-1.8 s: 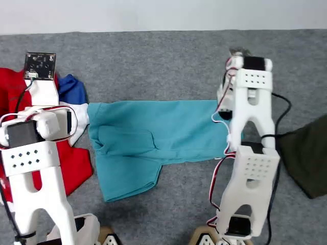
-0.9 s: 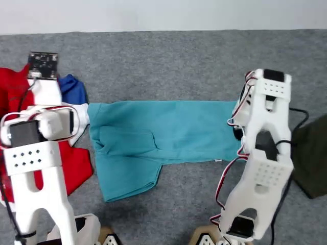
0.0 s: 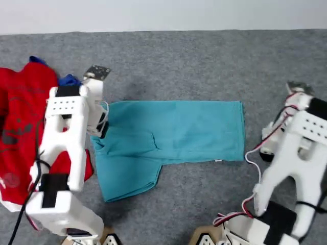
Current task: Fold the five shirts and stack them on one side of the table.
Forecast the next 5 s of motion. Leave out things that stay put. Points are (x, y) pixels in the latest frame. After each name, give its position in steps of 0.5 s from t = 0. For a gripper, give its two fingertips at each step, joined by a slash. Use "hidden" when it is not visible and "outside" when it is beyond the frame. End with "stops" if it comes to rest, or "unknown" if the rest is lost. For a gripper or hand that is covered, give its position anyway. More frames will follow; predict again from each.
left gripper: (103, 125)/(99, 124) (103, 129)/(99, 128) (106, 136)/(101, 134) (107, 144)/(103, 142) (108, 168)/(104, 165) (112, 173)/(108, 170) (119, 148)/(115, 144) (137, 156)/(134, 153) (144, 181)/(140, 178) (143, 170)/(140, 167) (144, 168)/(141, 165)
right gripper: (266, 145)/(271, 147) (270, 155)/(275, 157) (272, 159)/(277, 161) (272, 159)/(277, 161) (272, 159)/(277, 161) (272, 159)/(277, 161) (271, 161)/(275, 163) (265, 173)/(270, 175) stops

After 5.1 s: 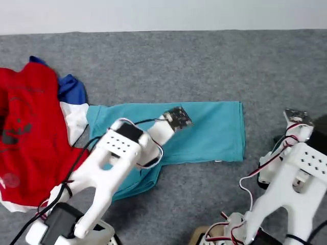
left gripper: (145, 168)/(141, 165) (137, 168)/(133, 165) (150, 189)/(147, 185) (142, 168)/(139, 165) (122, 152)/(118, 149) (51, 149)/(46, 150) outside outside outside outside outside
right gripper: (265, 171)/(270, 174) (265, 171)/(270, 174) (265, 171)/(270, 174) (265, 171)/(270, 174) (254, 170)/(258, 172) (195, 163)/(199, 161) (150, 178)/(152, 172) (135, 192)/(136, 183) (133, 195)/(133, 185) (131, 194)/(131, 187) (130, 185)/(130, 182)

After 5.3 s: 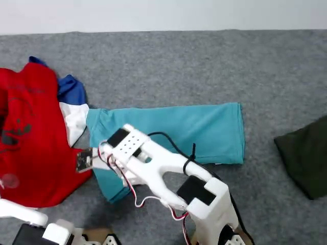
teal shirt: (159, 143) (161, 139) (163, 137) (165, 135) stops
right gripper: (131, 178)/(131, 175) (130, 158)/(131, 155) (133, 149)/(134, 146) (136, 139)/(137, 136) (138, 133)/(140, 129) (138, 137)/(140, 133) (136, 144)/(138, 140) (121, 138)/(123, 134) (112, 125)/(113, 121) (136, 109)/(139, 106) (183, 105)/(188, 103)

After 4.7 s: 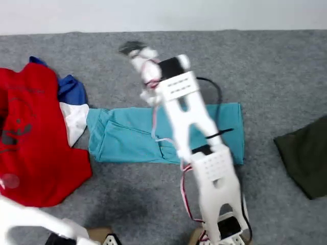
teal shirt: (166, 134) (166, 134) (166, 134) (166, 134) (166, 134) (183, 135) (186, 135) (184, 134) (173, 134) (167, 133) (162, 132)
right gripper: (154, 101)/(157, 97) (203, 107)/(209, 106) (226, 114)/(236, 114) (227, 126)/(240, 126) (228, 129)/(234, 130) (251, 128)/(254, 129) (241, 125)/(244, 125) (223, 121)/(226, 121) (191, 120)/(194, 119) (162, 122)/(165, 120) (143, 119)/(145, 117)

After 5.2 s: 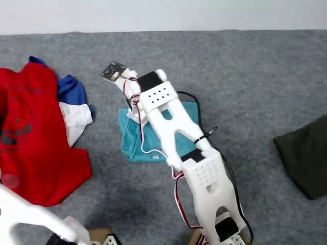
right gripper: (138, 117)/(141, 115) (128, 119)/(131, 117) (139, 121)/(143, 118) (151, 122)/(155, 119) (127, 134)/(130, 130) (125, 132)/(127, 128) (120, 144)/(122, 140) (140, 137)/(143, 133) (165, 131)/(173, 128) (173, 136)/(192, 136) (172, 137)/(199, 140)

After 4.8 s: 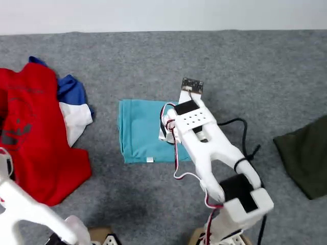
teal shirt: (158, 131) (158, 133) (159, 133) (159, 133) (163, 131) (174, 126) (183, 119) (193, 112) stops
right gripper: (171, 136)/(198, 139) (172, 139)/(199, 141) (175, 141)/(199, 143) (179, 143)/(195, 144) (187, 139)/(194, 140) (203, 128)/(207, 129) (211, 115)/(216, 117) (220, 103)/(225, 105) (213, 104)/(224, 110) (207, 105)/(223, 115) (204, 106)/(222, 117)

